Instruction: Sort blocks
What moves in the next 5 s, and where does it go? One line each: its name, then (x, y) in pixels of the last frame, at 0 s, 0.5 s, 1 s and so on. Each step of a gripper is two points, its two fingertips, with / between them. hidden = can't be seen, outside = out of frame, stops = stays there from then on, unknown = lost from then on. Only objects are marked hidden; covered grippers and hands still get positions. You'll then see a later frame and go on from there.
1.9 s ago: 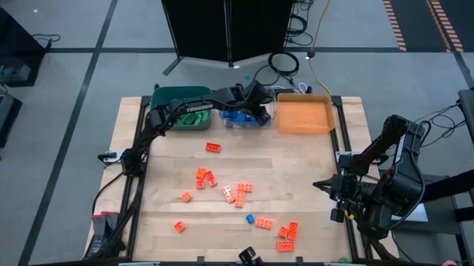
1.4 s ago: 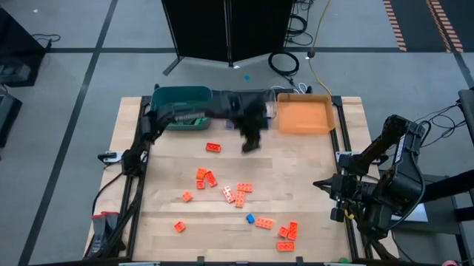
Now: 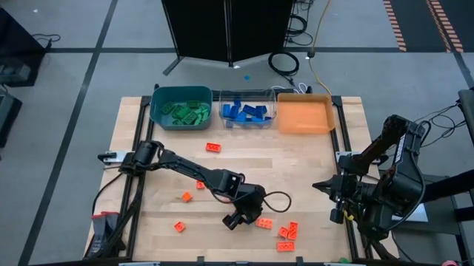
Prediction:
robot's left gripper: (257, 215)/(249, 223) (255, 216)/(247, 224) (254, 218)/(249, 224) (254, 210)/(252, 214) (261, 131)/(262, 136) (245, 107)/(248, 109) (242, 106)/(247, 110) (254, 115)/(258, 120) (229, 110)/(231, 120) (201, 155)/(206, 163) (189, 183)/(195, 190)

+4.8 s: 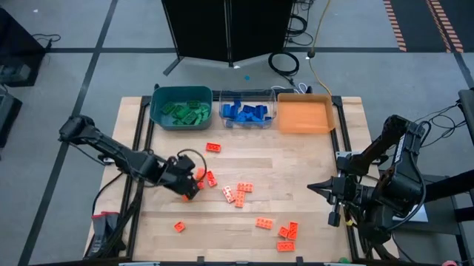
small orange brick: (187, 197) hidden hidden hidden hidden (187, 205) hidden hidden hidden (244, 143) (260, 118)
robot's left gripper: (193, 174)/(199, 181) (185, 190)/(191, 197) (184, 189)/(189, 196) (192, 192)/(198, 199) (188, 189)/(195, 194) (176, 194)/(185, 196) (182, 201)/(191, 204) (182, 202)/(187, 203) (194, 198)/(198, 199) (234, 157)/(237, 159) (261, 102)/(263, 103)

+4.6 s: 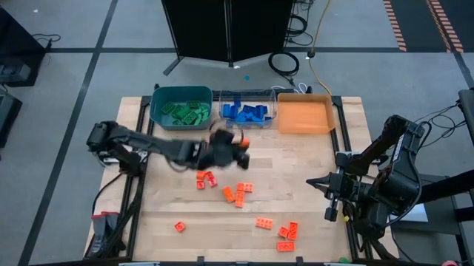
small orange brick: (244, 143) (265, 111) (285, 101) (290, 106) (288, 111) (288, 115) (290, 117) hidden (290, 117) stops
robot's left gripper: (244, 143)/(247, 145) (264, 100)/(266, 101) (287, 102)/(290, 104) (291, 105)/(294, 107) (286, 108)/(289, 110) (287, 110)/(290, 112) (289, 110)/(294, 114) (291, 141)/(291, 148) (262, 199)/(260, 207) (253, 192)/(253, 199) (253, 191)/(254, 198)

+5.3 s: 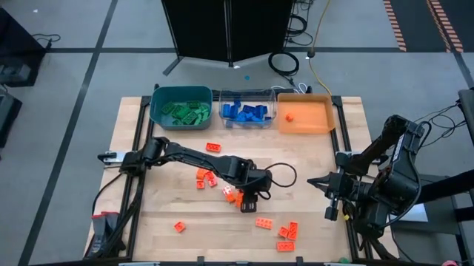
long orange brick: hidden hidden hidden hidden (244, 188) (252, 184) (265, 167) (288, 121) (297, 105) (297, 104) (296, 109)
robot's left gripper: (256, 190)/(256, 198) (253, 184)/(250, 198) (250, 180)/(249, 193) (250, 178)/(248, 191) (252, 172)/(251, 184) (244, 177)/(243, 186) (263, 168)/(264, 174) (286, 112)/(290, 117) (299, 107)/(303, 110) (295, 106)/(300, 108) (295, 115)/(299, 117)

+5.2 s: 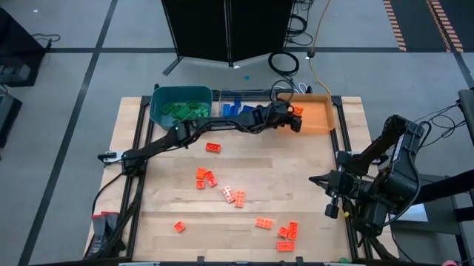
long orange brick: (296, 111) (305, 126) stops
long orange brick: (264, 223) (264, 223) (264, 223) (264, 223) (264, 223) (264, 223) (264, 223) hidden hidden hidden (254, 219)
small orange brick: (283, 232) (283, 232) (283, 232) (283, 232) (283, 232) (283, 232) (283, 232) hidden hidden hidden (271, 199)
long orange brick: (285, 246) (285, 246) (285, 246) (285, 246) (285, 246) (285, 246) (285, 246) (282, 243) (278, 241) (275, 238) (275, 238)
robot's left gripper: (294, 114)/(301, 117) (301, 120)/(310, 127) (291, 127)/(297, 140) (273, 194)/(269, 210) (272, 208)/(268, 223) (260, 199)/(257, 215) (219, 172)/(223, 191) (196, 191)/(200, 212) (190, 199)/(196, 220) (191, 198)/(197, 218) (191, 196)/(198, 217)
robot's right gripper: (310, 179)/(310, 179) (310, 179)/(310, 179) (309, 180)/(309, 180) (306, 184)/(306, 184) (306, 193)/(306, 193) (316, 208)/(316, 208) (302, 233)/(302, 228) (303, 255)/(303, 253) (292, 246)/(292, 246) (275, 222)/(275, 222) (250, 176)/(250, 176)

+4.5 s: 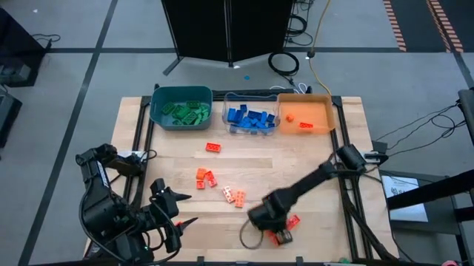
small orange brick: hidden (271, 199) (271, 199) (271, 199) (262, 188) (250, 172) (235, 151) (226, 139) stops
long orange brick: (292, 222) (292, 222) hidden hidden hidden hidden hidden (250, 180) (250, 180) hidden (250, 180)
long orange brick: (275, 238) (275, 238) (275, 238) (275, 238) (275, 238) (275, 238) (275, 238) (275, 238) hidden (261, 197) (261, 197)
long orange brick: (240, 199) (240, 199) (240, 199) (240, 199) (240, 199) (240, 199) (240, 199) (240, 199) (240, 199) hidden (234, 185)
long orange brick: (229, 194) (229, 194) (229, 194) (229, 194) (229, 194) (229, 194) (229, 194) (229, 194) (227, 194) (218, 195) (218, 195)
robot's left gripper: (191, 198)/(197, 218) (191, 196)/(198, 217) (183, 208)/(188, 229) (182, 209)/(187, 231) (182, 208)/(187, 229) (185, 201)/(190, 223) (187, 198)/(193, 219) (188, 197)/(195, 217) (188, 197)/(195, 217) (191, 192)/(198, 212) (192, 190)/(200, 210)
robot's right gripper: (275, 222)/(275, 222) (250, 176)/(250, 176) (281, 208)/(281, 208) (299, 228)/(299, 228) (287, 218)/(287, 218) (259, 181)/(259, 181) (270, 241)/(270, 241) (283, 259)/(283, 259) (261, 217)/(261, 217) (238, 181)/(238, 181) (251, 219)/(251, 219)

